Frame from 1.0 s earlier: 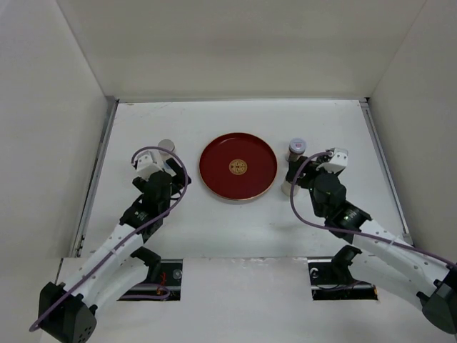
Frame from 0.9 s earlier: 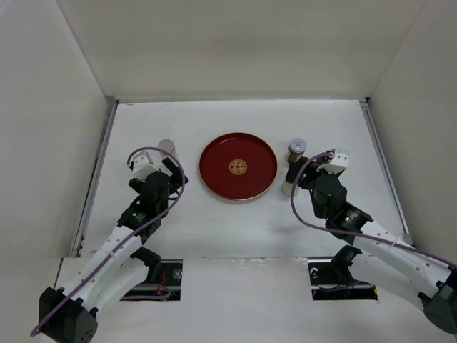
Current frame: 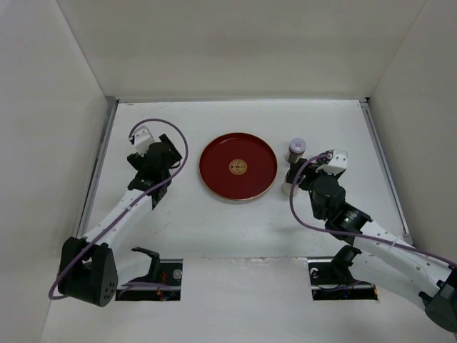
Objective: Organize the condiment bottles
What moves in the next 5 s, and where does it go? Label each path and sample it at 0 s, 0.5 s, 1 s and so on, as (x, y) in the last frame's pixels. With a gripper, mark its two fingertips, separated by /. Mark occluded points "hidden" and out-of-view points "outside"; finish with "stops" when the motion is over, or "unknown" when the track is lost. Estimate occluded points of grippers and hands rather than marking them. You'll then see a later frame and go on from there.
tall silver-capped bottle with blue label: hidden hidden hidden (211, 141) (221, 143) stops
black-capped bottle of white seasoning: (290, 183) (290, 183) (290, 183) (290, 183) (290, 183) (290, 183) (290, 183) (286, 179) (264, 173) (227, 174) (223, 175)
robot's left gripper: (148, 161)/(170, 149) (158, 149)/(179, 140) (159, 147)/(174, 141) (194, 126)/(210, 123) (214, 134)/(229, 133) (206, 136)/(231, 134) (176, 147)/(200, 140) (167, 186)/(183, 178) stops
robot's right gripper: (292, 163)/(317, 167) (286, 166)/(312, 169) (286, 166)/(312, 169) (286, 166)/(312, 169) (286, 167)/(311, 170) (287, 166)/(313, 170) (287, 170)/(312, 174) (287, 171)/(303, 174) (259, 160)/(276, 160) (218, 169)/(234, 165) (230, 159)/(255, 154)

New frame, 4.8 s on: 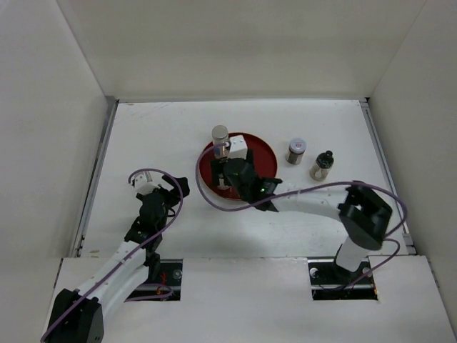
dark jar with white lid: (296, 151) (296, 151) hidden (284, 144) (258, 145) (244, 146) stops
black-capped bottle of tan seasoning: (322, 165) (322, 165) (322, 165) (322, 165) (322, 165) (322, 165) (322, 165) (322, 165) hidden hidden (254, 161)
robot's left gripper: (165, 189)/(185, 178) (166, 190)/(185, 179) (166, 190)/(186, 179) (168, 191)/(188, 180) (167, 189)/(190, 178) (166, 190)/(189, 178) (176, 187)/(190, 180) (185, 181)/(190, 179) (184, 181)/(193, 178) (173, 182)/(187, 176) (171, 185)/(186, 178)
robot's right gripper: (214, 169)/(238, 162) (284, 134)/(309, 140) (286, 140)/(307, 145) (288, 139)/(305, 143) (243, 133)/(259, 132) (236, 139)/(255, 139) (269, 128)/(293, 131) (314, 153)/(337, 162) (312, 159)/(329, 165) (278, 151)/(296, 154) (247, 161)/(264, 159)

